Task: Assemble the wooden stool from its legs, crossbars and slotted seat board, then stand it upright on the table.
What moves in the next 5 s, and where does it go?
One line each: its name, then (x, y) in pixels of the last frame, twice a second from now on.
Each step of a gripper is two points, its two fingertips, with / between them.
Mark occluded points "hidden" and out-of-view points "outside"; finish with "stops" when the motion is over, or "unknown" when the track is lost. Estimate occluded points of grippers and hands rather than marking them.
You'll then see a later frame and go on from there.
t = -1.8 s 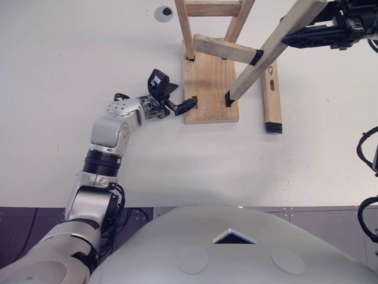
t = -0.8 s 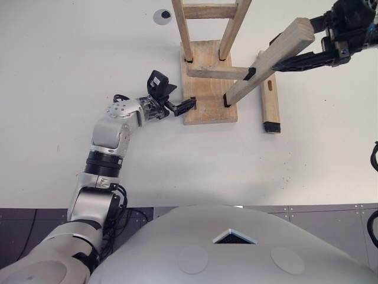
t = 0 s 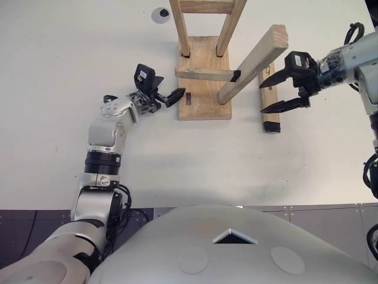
wooden leg marked 9: (269, 91) (273, 91) (297, 55) hidden hidden hidden hidden (146, 39) (153, 49) (159, 52) (166, 54)
left gripper: (185, 89)/(164, 78) (146, 26)/(120, 31) (126, 6)/(101, 23) outside outside outside outside outside (154, 9)/(129, 6) (169, 30)/(152, 17) (184, 50)/(176, 27)
right gripper: (260, 111)/(259, 87) (266, 115)/(276, 104) (290, 83)/(307, 79) outside (248, 2)/(260, 12) (247, 8)/(258, 17) (255, 39)/(260, 28) (261, 60)/(261, 35) (258, 59)/(258, 34) (251, 57)/(253, 32) (244, 56)/(248, 30)

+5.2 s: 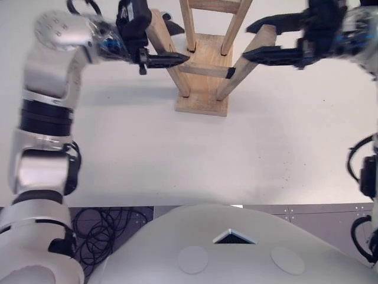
slotted wooden seat board: (205, 75) (200, 75) (199, 75) (199, 75) (195, 91) (197, 96) (202, 95) (202, 66) (202, 66) (191, 66) (181, 65)
wooden leg with crossbar: (239, 63) (164, 63) (164, 63) (165, 64) (145, 66) (141, 56) (149, 38) (143, 27) (143, 27) (134, 25) (126, 23)
wooden leg marked 9: (168, 55) (154, 27) (152, 27) (153, 28) (155, 32) (155, 34) (155, 35) (148, 59) (148, 59) hidden hidden
two-leg wooden frame with crossbar: (214, 8) (242, 25) (241, 25) (242, 25) (241, 42) (239, 39) (237, 24) (209, 20) (209, 20) (206, 18) (204, 16)
left gripper: (190, 58)/(185, 31) outside (151, 67)/(135, 40) (173, 102)/(161, 82) (172, 107)/(161, 92) (175, 104)/(165, 94) (179, 95)/(172, 91) (158, 41)/(151, 41) (134, 74)/(125, 63) (140, 81)/(129, 71) (145, 88)/(133, 78)
right gripper: (242, 55)/(246, 30) (162, 0)/(177, 0) (315, 21)/(325, 0) (244, 81)/(250, 65) (235, 102)/(241, 88) (230, 103)/(236, 93) (229, 91)/(234, 86) (245, 63)/(248, 61) (254, 58)/(260, 48) (238, 66)/(246, 54) (222, 75)/(231, 61)

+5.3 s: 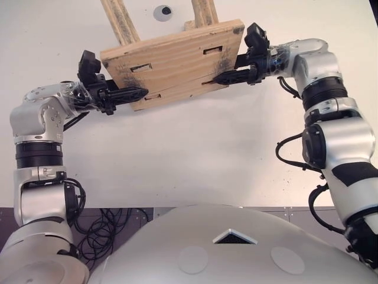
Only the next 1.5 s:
wooden leg with crossbar: (120, 22) (135, 23) (149, 23) (158, 24)
two-leg wooden frame with crossbar: (202, 15) (215, 18) (228, 22) (236, 24)

